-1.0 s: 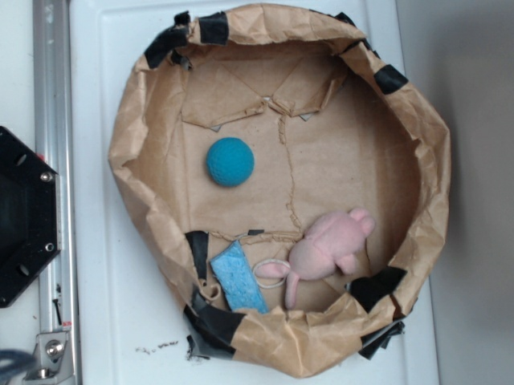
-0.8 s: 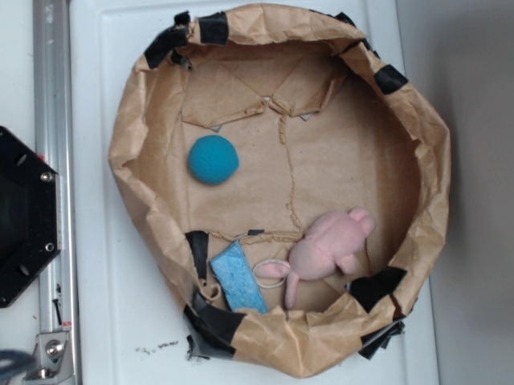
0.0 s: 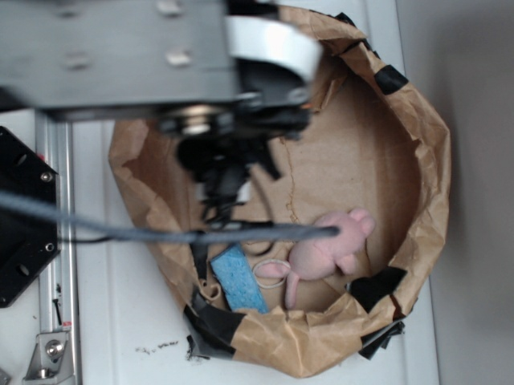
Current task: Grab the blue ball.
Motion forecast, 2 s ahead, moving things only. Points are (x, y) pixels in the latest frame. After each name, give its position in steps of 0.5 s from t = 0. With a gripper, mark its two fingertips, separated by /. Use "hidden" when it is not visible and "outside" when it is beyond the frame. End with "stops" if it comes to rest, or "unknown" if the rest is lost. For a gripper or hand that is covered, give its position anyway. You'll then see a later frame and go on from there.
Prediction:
black robot gripper: (221, 195)/(230, 98) (204, 192)/(240, 115) (203, 188)/(239, 130) (225, 188)/(251, 126) (246, 188)/(264, 122)

